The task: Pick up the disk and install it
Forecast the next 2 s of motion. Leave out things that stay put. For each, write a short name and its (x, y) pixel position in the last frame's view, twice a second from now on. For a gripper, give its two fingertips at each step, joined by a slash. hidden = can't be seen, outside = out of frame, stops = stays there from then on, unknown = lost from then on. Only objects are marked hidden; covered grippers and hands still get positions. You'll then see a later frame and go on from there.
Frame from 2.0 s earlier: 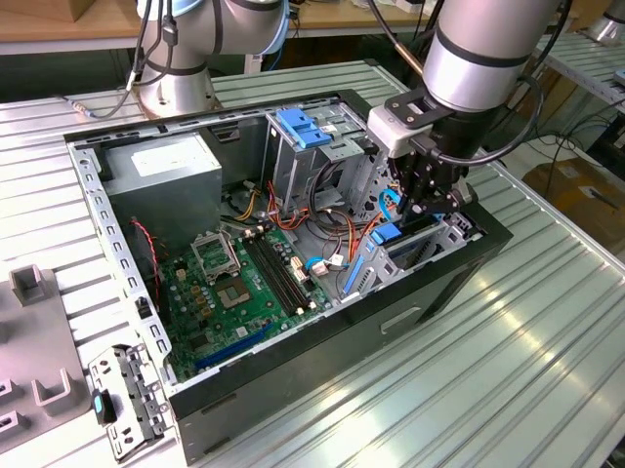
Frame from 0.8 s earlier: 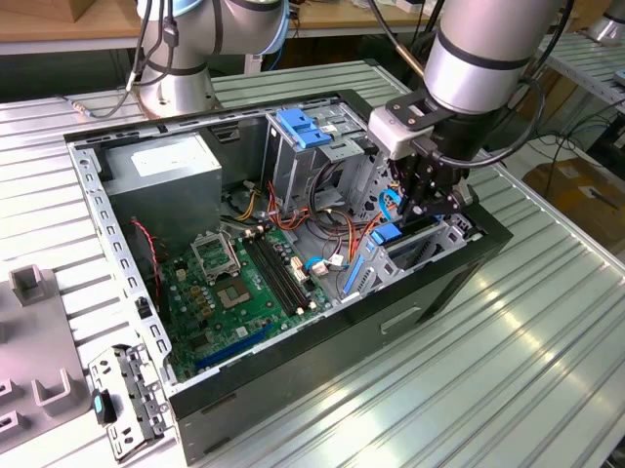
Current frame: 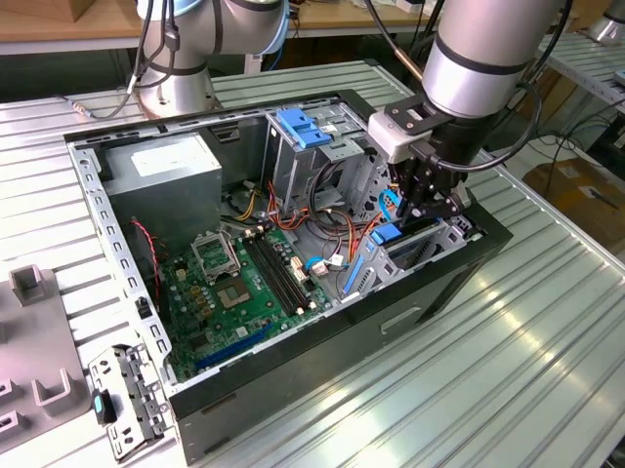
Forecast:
gripper: (408, 214)/(411, 217) (408, 214)/(411, 217) (407, 210)/(414, 218) (412, 202)/(419, 209) (414, 198)/(421, 205)

